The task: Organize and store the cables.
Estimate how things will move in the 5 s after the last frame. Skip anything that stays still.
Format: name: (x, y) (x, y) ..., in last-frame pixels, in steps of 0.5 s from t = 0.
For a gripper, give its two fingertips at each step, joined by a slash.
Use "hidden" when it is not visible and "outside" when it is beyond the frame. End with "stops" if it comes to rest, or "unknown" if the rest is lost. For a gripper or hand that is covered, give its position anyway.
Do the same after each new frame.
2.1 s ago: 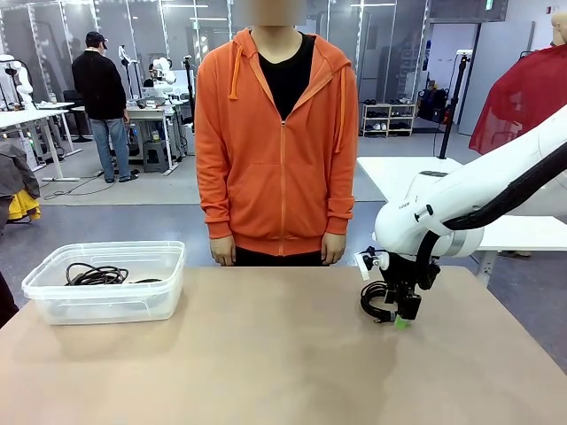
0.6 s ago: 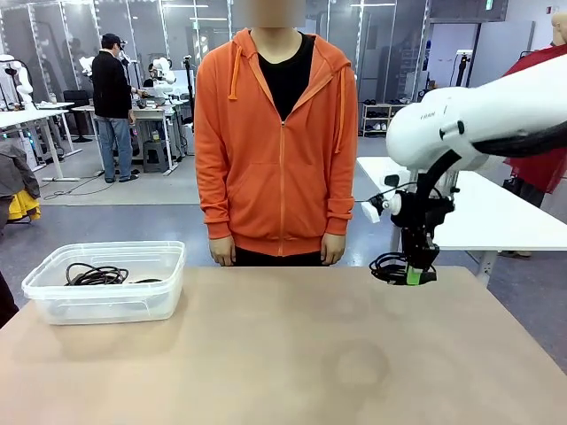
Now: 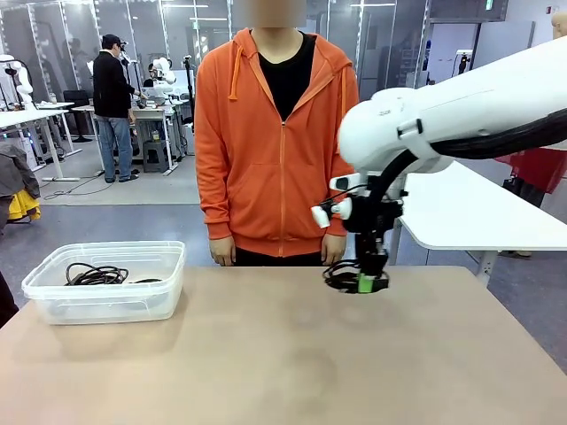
coiled black cable: (356, 277) (298, 302) (289, 318) (286, 328) (287, 331) stops
robot's left gripper: outside outside outside outside outside outside outside outside (76, 254)/(65, 217) (145, 265)/(138, 228) (167, 278)/(165, 241)
robot's right gripper: (362, 288)/(364, 291) (300, 313)/(300, 316) (285, 328)/(286, 331) (287, 342)/(287, 345) (288, 335)/(290, 349) (294, 324)/(296, 340) (304, 284)/(304, 302) (359, 232)/(356, 253) (460, 212)/(454, 233) (537, 201)/(528, 220) (543, 216)/(544, 237)

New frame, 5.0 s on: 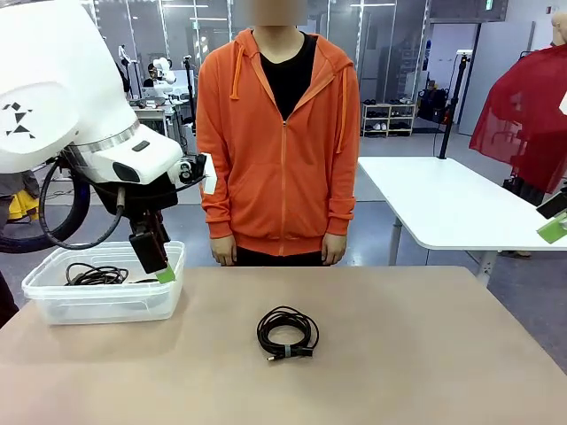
robot's left gripper: (167, 278)/(165, 241) (169, 278)/(167, 242) (201, 290)/(204, 252) (248, 314)/(252, 279) (260, 319)/(262, 286) (273, 333)/(273, 301) (284, 346)/(281, 314) (285, 357)/(282, 325) (289, 360)/(286, 330) (289, 355)/(288, 347) (288, 355)/(287, 348)

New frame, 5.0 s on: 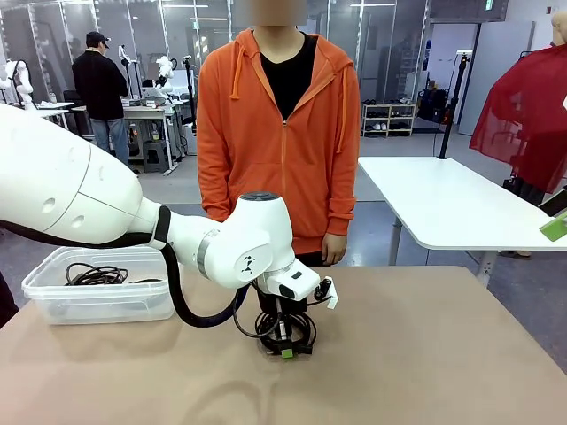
coiled black cable: (286, 330) (295, 314) (298, 268) (256, 240) (214, 212) (164, 208) (146, 206) (144, 209) (139, 216) (137, 225) (141, 239)
robot's left gripper: (288, 355)/(287, 348) (295, 340)/(294, 336) (297, 289)/(297, 285) (291, 257)/(291, 253) (215, 234)/(216, 230) (168, 223)/(168, 219) (155, 221)/(153, 218) (156, 222)/(154, 219) (153, 230)/(152, 228) (144, 237)/(143, 235) (149, 251)/(148, 250)

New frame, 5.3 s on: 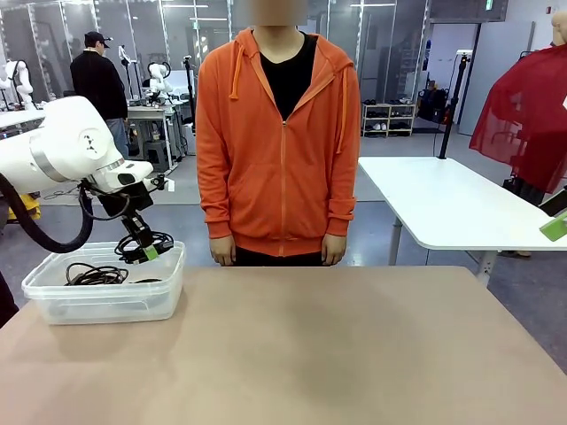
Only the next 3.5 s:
coiled black cable: (144, 247) (147, 260) (149, 273) stops
robot's left gripper: (153, 257)/(152, 255) (156, 266)/(154, 265) (158, 279)/(154, 276) (160, 276)/(150, 269) (161, 267)/(147, 259) stops

